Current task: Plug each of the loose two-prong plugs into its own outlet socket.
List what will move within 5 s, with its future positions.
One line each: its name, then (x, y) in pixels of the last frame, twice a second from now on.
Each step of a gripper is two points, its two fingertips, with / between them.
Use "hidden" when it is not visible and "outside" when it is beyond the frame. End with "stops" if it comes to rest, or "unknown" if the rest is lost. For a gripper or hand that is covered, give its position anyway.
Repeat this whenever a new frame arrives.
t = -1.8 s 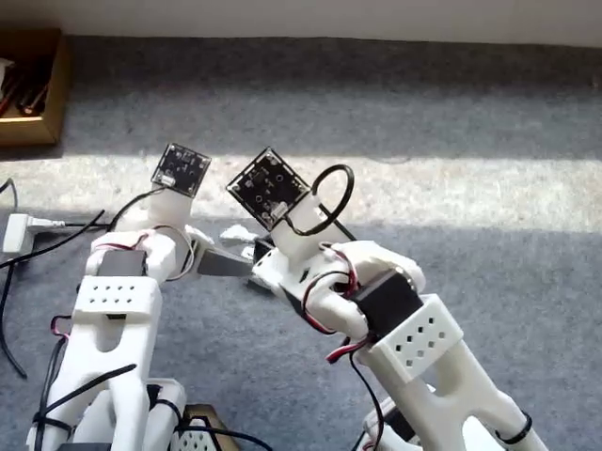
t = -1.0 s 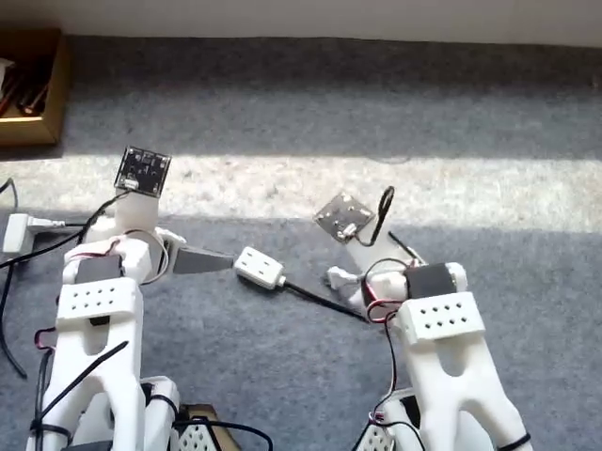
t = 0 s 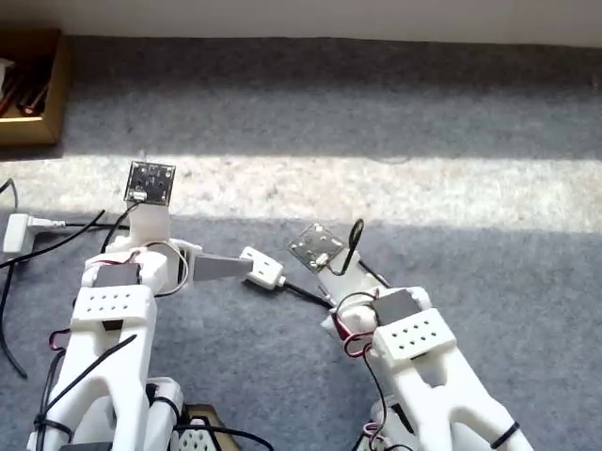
white two-prong plug with black cord: (340, 305) (339, 305) (336, 308) (333, 310) (332, 310) (321, 290) (293, 268) (275, 263) (293, 295) (305, 321) (303, 325)
left gripper: (146, 288)/(253, 266) (148, 288)/(256, 267) (149, 288)/(257, 268) (149, 288)/(257, 268) (149, 288)/(257, 268) (146, 279)/(256, 254) (144, 264)/(258, 235) (148, 258)/(265, 238) (158, 272)/(269, 260) (157, 281)/(265, 263) (149, 282)/(260, 253)
right gripper: (339, 317)/(350, 303) (339, 317)/(350, 303) (335, 321)/(348, 307) (332, 322)/(345, 307) (331, 321)/(344, 307) (319, 304)/(332, 290) (292, 286)/(305, 271) (276, 280)/(289, 265) (268, 280)/(286, 257) (282, 305)/(301, 268) (309, 341)/(322, 292)

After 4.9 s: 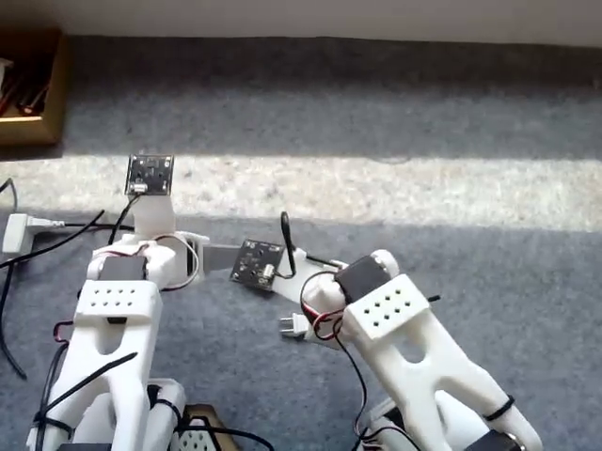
white two-prong plug with black cord: (303, 325) hidden (303, 325) (303, 325) (303, 325) hidden (295, 325) (254, 256) (249, 249) (258, 243) (266, 246)
left gripper: (150, 282)/(261, 254) (147, 285)/(258, 251) (147, 285)/(258, 251) (147, 286)/(258, 253) (147, 286)/(259, 254) (147, 286)/(259, 254) (144, 281)/(256, 249) (132, 259)/(245, 223) (109, 251)/(224, 219) (126, 261)/(245, 242) (121, 264)/(238, 238)
right gripper: (307, 338)/(322, 289) (318, 350)/(321, 303) (314, 350)/(315, 304) (308, 347)/(306, 308) (306, 341)/(305, 314) (309, 338)/(308, 320) (300, 336)/(301, 318) (260, 268)/(266, 251) (253, 262)/(261, 245) (257, 256)/(267, 239) (264, 259)/(275, 242)

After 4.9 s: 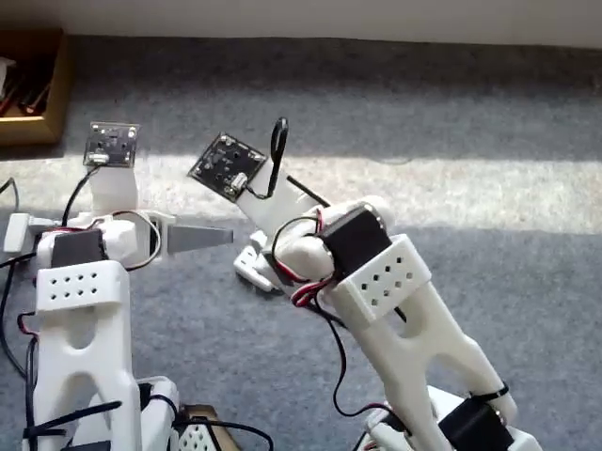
white two-prong plug with black cord: (265, 243) (268, 255) (279, 279) (291, 307) (304, 335) (303, 342) (301, 350) (300, 358) (303, 338) stops
left gripper: (117, 265)/(233, 236) (139, 262)/(258, 244) (138, 264)/(254, 244) (130, 268)/(244, 242) (122, 272)/(234, 240) (119, 291)/(223, 256) (115, 310)/(211, 272) (111, 329)/(199, 288) stops
right gripper: (263, 256)/(274, 240) (267, 267)/(278, 250) (278, 290)/(288, 273) (291, 316)/(300, 300) (304, 342)/(312, 326) (304, 351)/(311, 335) (303, 361)/(310, 344) (303, 370)/(309, 353) (304, 350)/(310, 333) stops

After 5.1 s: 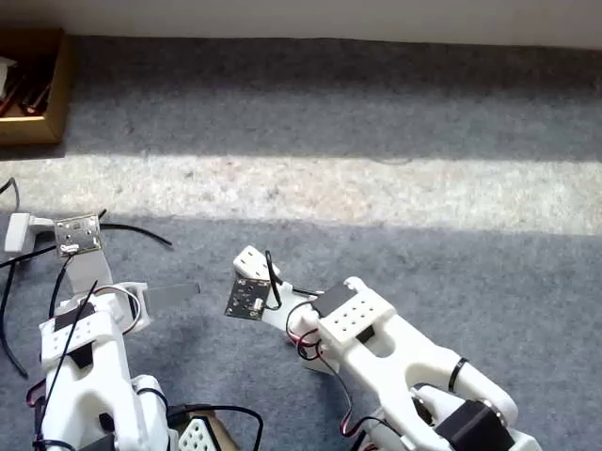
white two-prong plug with black cord: (304, 339) (304, 339) hidden hidden hidden hidden (264, 254) (268, 260) (267, 266) (263, 253) (254, 241)
left gripper: (111, 329)/(199, 288) (111, 329)/(199, 288) (111, 329)/(199, 288) (111, 324)/(201, 284) (111, 317)/(202, 276) (115, 292)/(221, 260) (122, 254)/(250, 239) (140, 254)/(263, 237) (143, 262)/(266, 246) (103, 297)/(205, 251) (107, 317)/(193, 262)
right gripper: (306, 350)/(312, 333) (307, 351)/(313, 335) (296, 350)/(303, 333) (294, 340)/(301, 324) (290, 326)/(298, 310) (280, 300)/(289, 284) (264, 265)/(275, 249) (270, 272)/(281, 257) (270, 277)/(281, 261) (261, 263)/(271, 247) (251, 249)/(262, 234)

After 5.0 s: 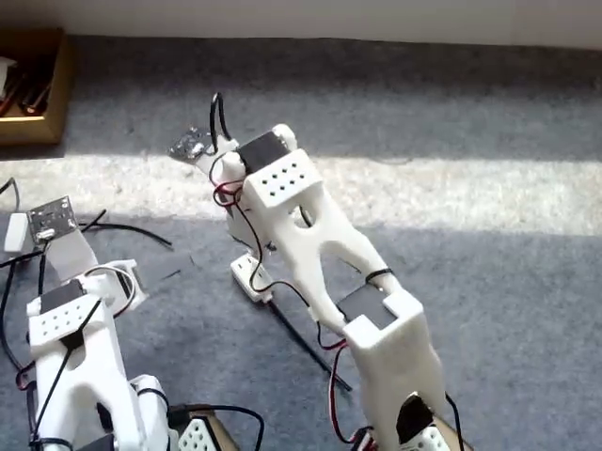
white outlet socket with black cord: (251, 279) (251, 279) (251, 279) (251, 279) (251, 279) (251, 279) (250, 279) (250, 279) (250, 280) (232, 290) (232, 290)
white two-prong plug with black cord: (254, 241) hidden hidden hidden hidden hidden (256, 256) hidden hidden (247, 269) (300, 235)
left gripper: (107, 317)/(193, 262) (107, 319)/(195, 264) (109, 320)/(197, 267) (113, 321)/(201, 271) (113, 321)/(201, 271) (114, 321)/(203, 271) (115, 321)/(206, 273) stops
right gripper: (251, 249)/(262, 234) (261, 260)/(261, 243) (263, 273)/(258, 256) (262, 280)/(256, 263) (264, 271)/(257, 254) (264, 271)/(257, 255) (263, 263)/(257, 247) (265, 267)/(258, 251) (267, 271)/(260, 255) (256, 276)/(250, 260) (298, 245)/(309, 229)

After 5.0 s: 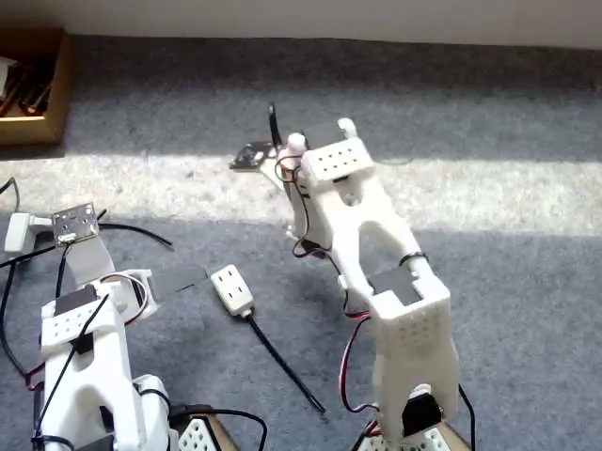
white outlet socket with black cord: (232, 290) (232, 290) (232, 290) (232, 290) (237, 285) (243, 279) (243, 280) (245, 277) (242, 264) (237, 244) (241, 243)
white two-prong plug with black cord: (300, 235) (355, 296) stops
left gripper: (116, 321)/(207, 273) (121, 320)/(213, 274) (157, 298)/(260, 305) (192, 334)/(277, 376) (207, 313)/(288, 353) (217, 280)/(296, 308) (216, 282)/(276, 304) (225, 282)/(265, 295) (225, 272)/(255, 285) (218, 255)/(245, 273) (222, 252)/(245, 270)
right gripper: (298, 245)/(309, 229) (351, 308)/(375, 294) (378, 329)/(419, 322) (392, 337)/(436, 333) stops

